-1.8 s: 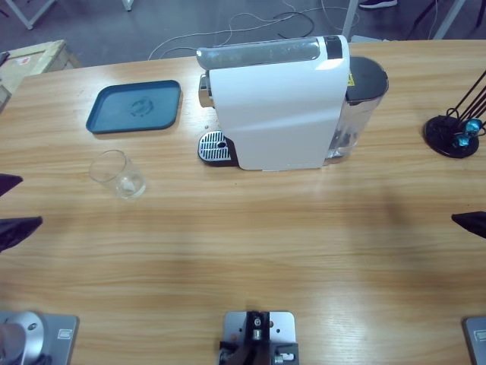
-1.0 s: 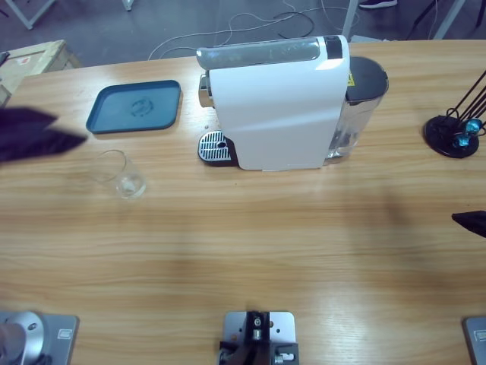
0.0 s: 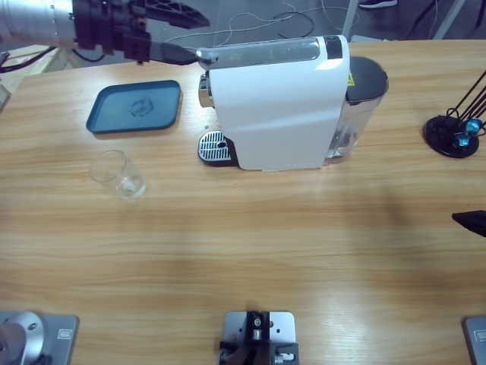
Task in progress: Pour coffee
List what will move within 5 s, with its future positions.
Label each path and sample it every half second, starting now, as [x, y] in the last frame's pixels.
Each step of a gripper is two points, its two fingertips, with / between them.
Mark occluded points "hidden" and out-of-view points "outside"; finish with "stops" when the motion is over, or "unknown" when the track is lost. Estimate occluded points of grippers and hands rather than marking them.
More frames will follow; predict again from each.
blue coffee capsule: [473, 127] [473, 127] [473, 127] [473, 127] [473, 127] [473, 127] [473, 127] [473, 127] hidden hidden [372, 55]
silver coffee machine lever: [258, 53] [259, 52] [294, 17] [313, 17] stops
left gripper: [210, 24]/[199, 59] [206, 42]/[204, 50] outside outside outside outside [99, 126]/[138, 159] [99, 127]/[138, 159] [100, 128]/[139, 159] [97, 130]/[136, 162] [88, 130]/[126, 163]
right gripper: [452, 215]/[484, 173] [452, 215]/[484, 173] [452, 215]/[484, 173] outside outside outside [460, 130]/[474, 120] [464, 127]/[473, 120] [468, 123]/[476, 116] outside [355, 75]/[374, 52]

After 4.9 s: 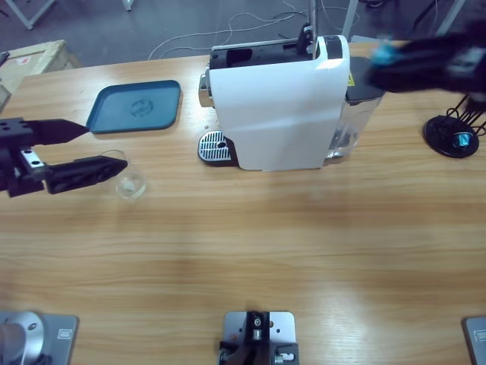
blue coffee capsule: [386, 56] [318, 51] [250, 46] hidden hidden hidden hidden hidden hidden hidden hidden
silver coffee machine lever: [313, 17] [313, 17] [313, 17] [313, 17] [313, 17] [313, 17] [313, 17] [297, 21] [278, 26] [265, 33] [261, 42]
left gripper: [90, 130]/[128, 163] [83, 132]/[122, 165] [77, 134]/[116, 167] [76, 141]/[114, 174] [80, 150]/[116, 183] [77, 149]/[114, 182] [68, 145]/[105, 178] [64, 143]/[101, 175] [61, 141]/[99, 173] stops
right gripper: [367, 77]/[387, 53] [306, 70]/[320, 48] [246, 64]/[253, 42] [224, 63]/[231, 38] [228, 68]/[241, 34] [293, 68]/[284, 40] outside outside outside [216, 20]/[215, 10] [222, 38]/[221, 28]

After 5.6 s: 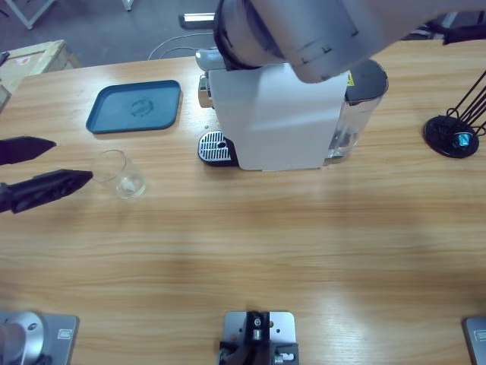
clear glass cup: [118, 175] [118, 175] [118, 175] [120, 174] [131, 172] [158, 148] [192, 126] [202, 127] [203, 130] stops
left gripper: [56, 144]/[93, 174] [75, 150]/[111, 173] [93, 157]/[130, 173] [109, 156]/[142, 168] [123, 154]/[155, 171] [155, 130]/[180, 155] [195, 107]/[211, 137] [206, 109]/[221, 138] [204, 116]/[222, 149] [157, 127]/[182, 161] [99, 138]/[132, 174]
right gripper: [228, 61]/[228, 49] [312, 123]/[336, 97] [396, 185]/[443, 146] [440, 215]/[481, 173] [467, 223]/[484, 182] outside outside outside outside outside outside

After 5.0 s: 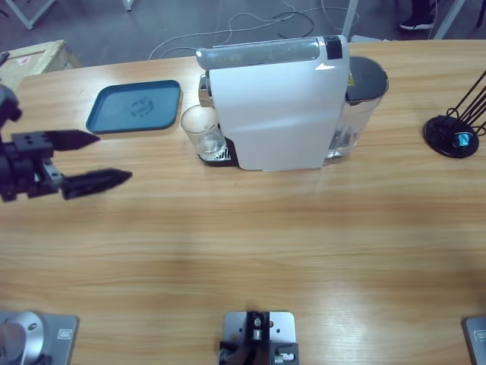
left gripper: [99, 138]/[132, 174] [104, 135]/[136, 169] [108, 131]/[141, 165] [112, 127]/[145, 160] [114, 127]/[147, 160] [117, 128]/[150, 160] [118, 127]/[151, 159] [121, 128]/[153, 161] [121, 129]/[153, 161] [121, 129]/[153, 161] [121, 135]/[153, 169]
right gripper: outside outside outside [327, 34]/[330, 30] [327, 38]/[330, 34] [328, 42]/[331, 37] [340, 14]/[343, 10] [328, 31]/[331, 26] [327, 40]/[330, 35] [329, 43]/[332, 38] [351, 86]/[371, 68]

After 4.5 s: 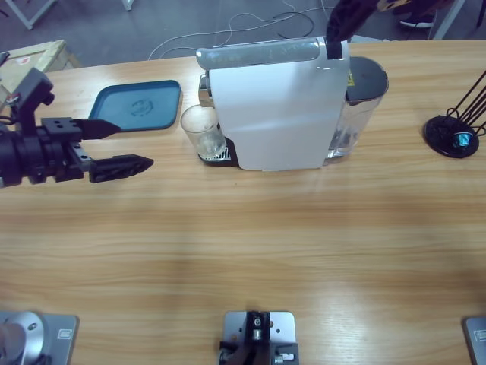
left gripper: [121, 129]/[153, 161] [121, 135]/[153, 169] [121, 141]/[152, 177] [121, 147]/[151, 185] [121, 147]/[151, 185] [124, 142]/[153, 180] [137, 119]/[163, 158] [150, 97]/[174, 135] [167, 85]/[189, 123] [191, 91]/[211, 126] [196, 106]/[213, 137]
right gripper: [329, 43]/[332, 38] [351, 86]/[371, 68] [374, 128]/[409, 98] [396, 170]/[448, 128] [399, 175]/[448, 133] [402, 180]/[449, 138] [405, 184]/[452, 141] [408, 188]/[456, 144] [406, 191]/[454, 146] [399, 192]/[446, 148] [397, 190]/[444, 146]

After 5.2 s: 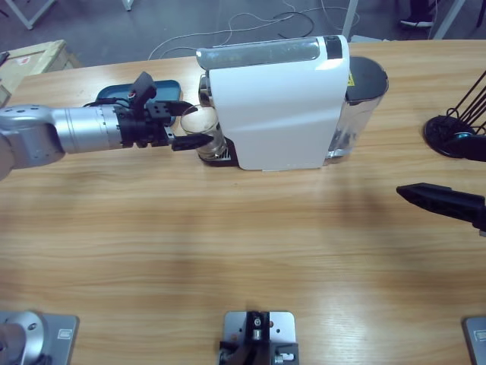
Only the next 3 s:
clear glass cup: [204, 132] [203, 132] [131, 81] [123, 93] stops
left gripper: [197, 109]/[213, 138] [197, 109]/[213, 136] [115, 64]/[142, 80] [109, 75]/[134, 87] [109, 76]/[134, 87] [101, 72]/[134, 84] [71, 90]/[109, 104]
right gripper: [396, 189]/[443, 145] [396, 190]/[443, 147] [396, 190]/[443, 147] [395, 192]/[442, 149] [392, 194]/[438, 152] [391, 195]/[437, 152] [412, 203]/[458, 151]

